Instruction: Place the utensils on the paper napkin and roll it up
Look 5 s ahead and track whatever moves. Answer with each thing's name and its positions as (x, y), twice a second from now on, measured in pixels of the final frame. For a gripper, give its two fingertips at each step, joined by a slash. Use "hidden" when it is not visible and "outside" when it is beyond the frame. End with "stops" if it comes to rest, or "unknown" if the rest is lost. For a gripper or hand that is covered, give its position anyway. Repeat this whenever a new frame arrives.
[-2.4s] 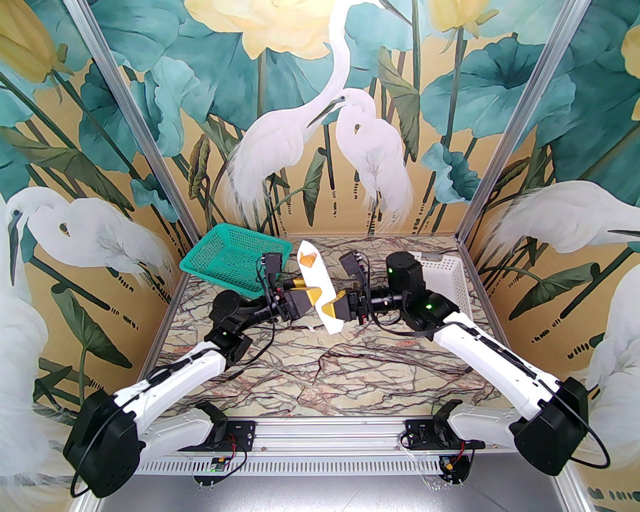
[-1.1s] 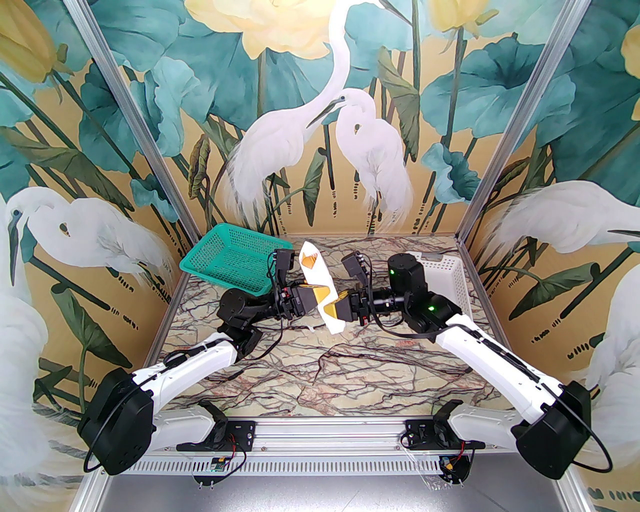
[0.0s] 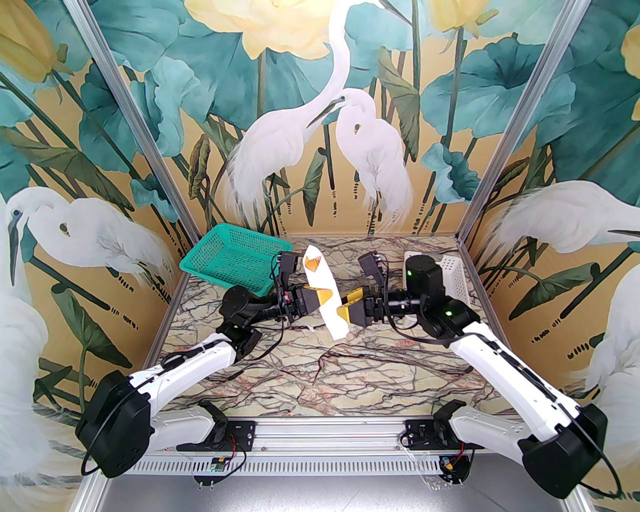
rolled white napkin with utensils: (326, 292) (325, 292) (325, 291) (324, 291) (326, 289) (327, 287) (329, 285) (327, 286) (294, 284) (267, 294) (259, 300)
left gripper: (333, 292)/(326, 289) (329, 294)/(321, 289) (325, 297)/(317, 289) (323, 299)/(314, 289) (330, 299)/(320, 291) (336, 300)/(326, 292) (339, 299)/(330, 294) (337, 298)/(330, 294) (304, 295)/(298, 293) (278, 307)/(272, 304) (269, 313)/(263, 310)
right gripper: (336, 310)/(344, 295) (333, 314)/(340, 302) (330, 319)/(336, 309) (327, 322)/(333, 314) (329, 320)/(334, 312) (330, 318)/(336, 311) (332, 317)/(339, 307) (336, 316)/(346, 303) (339, 301)/(349, 291) (315, 277)/(318, 267) (289, 270)/(291, 260)

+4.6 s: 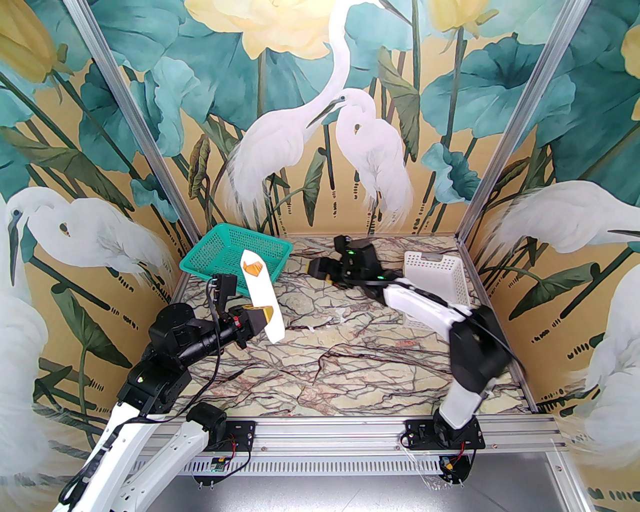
green plastic basket: (236, 260) (236, 260) (236, 260) (237, 260) (248, 267) (267, 281) (268, 288) (269, 294) (269, 295) (270, 295) (276, 291)
right gripper: (310, 272)/(312, 262) (288, 270)/(290, 260) (282, 271)/(287, 260) (282, 270)/(286, 263) (289, 279)/(292, 274) (306, 297)/(309, 291) (314, 296)/(317, 288) (323, 294)/(324, 285) (317, 292)/(318, 283) (308, 289)/(309, 281) (316, 295)/(317, 287)

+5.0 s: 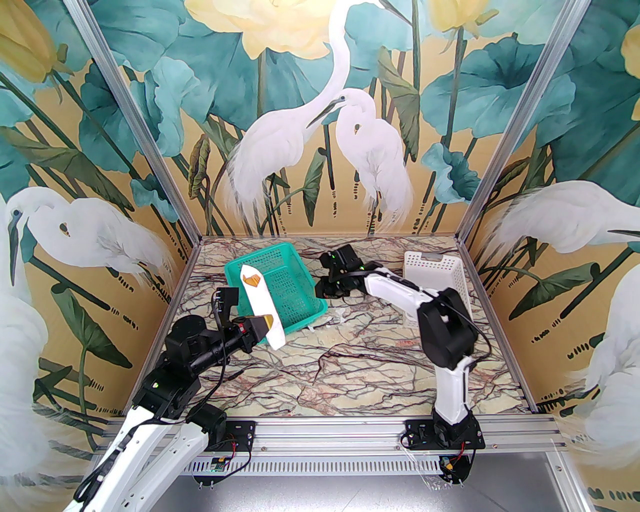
rolled white napkin with utensils: (263, 306) (274, 300) (285, 293) (293, 293) (300, 295) (307, 296) (319, 303) (322, 306) (321, 307) (318, 309) (316, 310)
green plastic basket: (276, 291) (281, 296) (285, 302) (286, 303) (286, 303) (286, 303) (297, 302) stops
left gripper: (273, 316)/(267, 314) (283, 308)/(277, 306) (292, 300)/(288, 298) (299, 299)/(295, 296) (305, 299)/(302, 296) (311, 300)/(308, 296) (323, 307)/(320, 302) (325, 312)/(323, 305) (318, 318)/(324, 304) (312, 319)/(323, 304) (310, 318)/(321, 302)
right gripper: (316, 295)/(317, 287) (317, 303)/(319, 294) (319, 310)/(321, 301) (332, 309)/(334, 298) (347, 305)/(351, 294) (363, 301)/(367, 289) stops

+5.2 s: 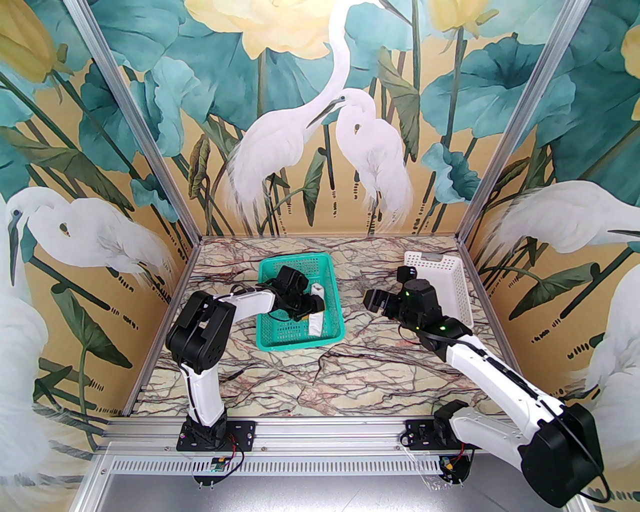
left gripper: (309, 317)/(321, 302) (312, 305)/(316, 292) (295, 297)/(293, 284) (253, 311)/(249, 298) (237, 314)/(231, 302) (240, 315)/(233, 304) (246, 311)/(239, 301) (252, 308)/(245, 299) (254, 306)/(248, 297) (256, 302)/(251, 293) (257, 296)/(251, 288)
right gripper: (364, 306)/(368, 293) (368, 303)/(372, 290) (397, 282)/(402, 269) (430, 295)/(438, 281) (433, 303)/(441, 290) (416, 302)/(422, 290) (408, 300)/(412, 288) stops

